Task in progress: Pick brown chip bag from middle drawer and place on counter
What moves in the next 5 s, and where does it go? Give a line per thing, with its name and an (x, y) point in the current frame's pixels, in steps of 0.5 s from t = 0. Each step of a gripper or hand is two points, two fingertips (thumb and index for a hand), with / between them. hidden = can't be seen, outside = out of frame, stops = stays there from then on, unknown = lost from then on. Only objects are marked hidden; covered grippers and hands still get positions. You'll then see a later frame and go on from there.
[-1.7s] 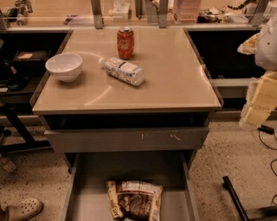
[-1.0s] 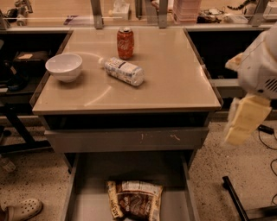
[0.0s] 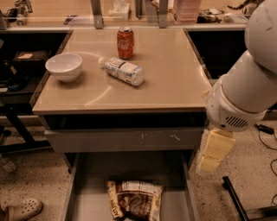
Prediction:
robot gripper: (202, 173)/(204, 94) (173, 194)/(182, 125) (158, 203)/(170, 138) (149, 205)/(162, 144) (139, 209)/(154, 153) (129, 213)/(146, 163) (125, 216)/(142, 168) (124, 216)/(141, 169) (126, 213)/(142, 170) (129, 214)/(145, 172) (128, 218)/(145, 178)
human hand: outside outside outside outside outside outside outside outside (1, 180)/(3, 195) (3, 176)/(1, 185) (4, 175)/(1, 181)

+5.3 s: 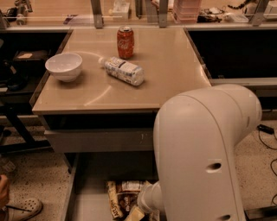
brown chip bag: (135, 201) (133, 201) (132, 202) (131, 202) (132, 200) (133, 196) (135, 192) (140, 183) (146, 173) (154, 160) (167, 142)
robot gripper: (126, 219)/(144, 183) (128, 216)/(140, 191) (129, 209)/(135, 200) (131, 206)/(135, 199) (132, 203)/(136, 196) (134, 199)/(138, 193) (136, 195)/(140, 189) (142, 185)/(145, 179) (147, 175)/(151, 169) (156, 163)/(159, 156) (169, 145)/(173, 138)

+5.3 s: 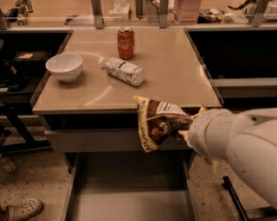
brown chip bag: (175, 129) (190, 103) (193, 85) (190, 76) (187, 66) (185, 60) (184, 64) (183, 69) (182, 70) (182, 71) (182, 74)
robot gripper: (178, 133)/(182, 125) (193, 104)/(196, 97) (195, 85)/(199, 79) (191, 76)/(194, 69) (187, 65)/(190, 60) (183, 58)/(186, 53) (182, 62)/(185, 57) (180, 67)/(184, 62) (180, 67)/(183, 63) (178, 69)/(183, 62) (173, 74)/(184, 61)

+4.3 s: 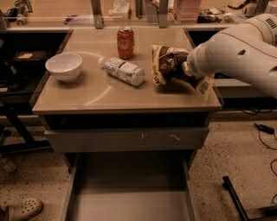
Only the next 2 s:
robot gripper: (180, 67)/(183, 63) (175, 73)/(184, 61) (168, 78)/(187, 58) (169, 77)/(196, 50) (185, 62)/(214, 34)

